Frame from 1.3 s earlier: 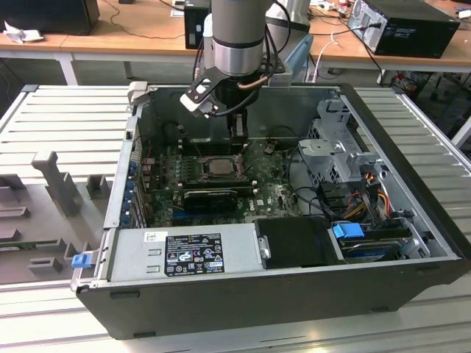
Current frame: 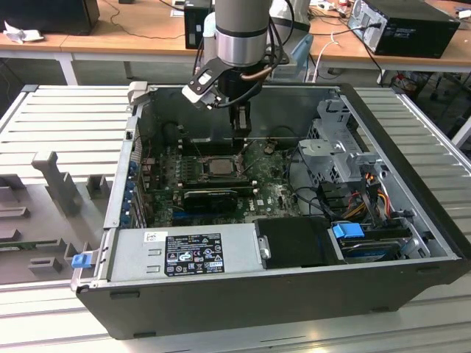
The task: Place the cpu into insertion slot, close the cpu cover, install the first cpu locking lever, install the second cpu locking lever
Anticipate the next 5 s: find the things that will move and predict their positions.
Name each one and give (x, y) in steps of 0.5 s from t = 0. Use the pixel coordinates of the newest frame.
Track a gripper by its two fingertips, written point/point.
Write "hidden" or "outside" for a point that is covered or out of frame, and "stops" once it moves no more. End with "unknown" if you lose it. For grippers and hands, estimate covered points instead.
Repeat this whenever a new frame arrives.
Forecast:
metal CPU socket cover: (248, 157) (248, 157) (248, 157) (248, 157) (248, 157) (247, 157) (246, 156) (243, 155) (238, 154) (228, 160) (222, 166)
gripper: (238, 148)/(238, 148) (239, 146)/(239, 146) (250, 145)/(250, 145) (263, 146)/(263, 145) (270, 150)/(270, 150) (264, 152)/(264, 152) (262, 152)/(262, 152) (258, 153)/(258, 152) (253, 153)/(253, 152) (247, 153)/(247, 153) (236, 156)/(236, 156)

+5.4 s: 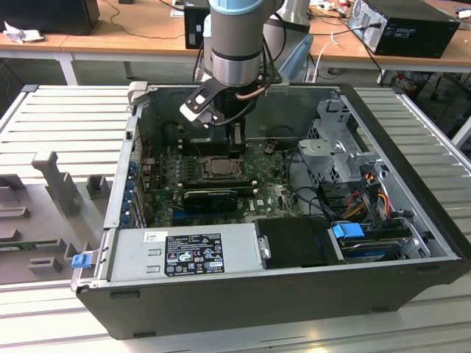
gripper: (233, 160)/(233, 160) (225, 161)/(225, 161) (220, 161)/(220, 161) (220, 161)/(220, 161) (220, 160)/(220, 160) (220, 159)/(220, 159) (220, 158)/(220, 157) stops

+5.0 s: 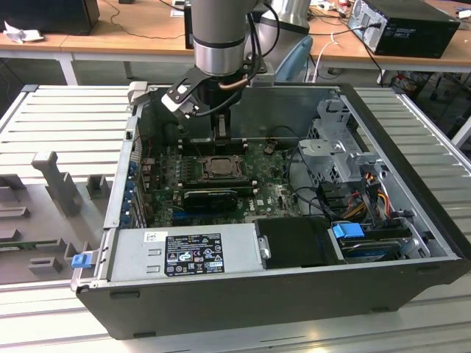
gripper: (220, 154)/(220, 154) (220, 153)/(220, 153) (220, 152)/(220, 151) (221, 149)/(221, 149) (221, 146)/(221, 145) (221, 141)/(221, 141) stops

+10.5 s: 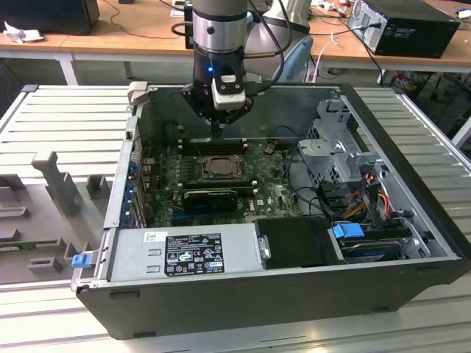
gripper: (216, 138)/(216, 138) (216, 138)/(215, 138) (215, 138)/(215, 138) (215, 138)/(214, 138) (214, 138)/(214, 138) (214, 138)/(214, 138) (214, 138)/(213, 139) (214, 139)/(213, 139) (207, 139)/(207, 139) (203, 139)/(203, 139) (200, 139)/(199, 139)

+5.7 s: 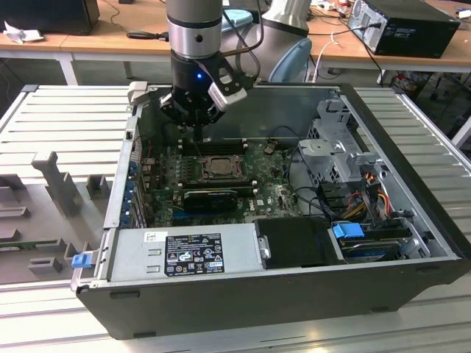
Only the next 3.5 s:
gripper: (198, 142)/(197, 142) (187, 146)/(187, 146) (184, 146)/(184, 146) (183, 142)/(183, 142) (183, 141)/(183, 141) (186, 141)/(185, 141) (188, 141)/(188, 141) (191, 141)/(191, 141)

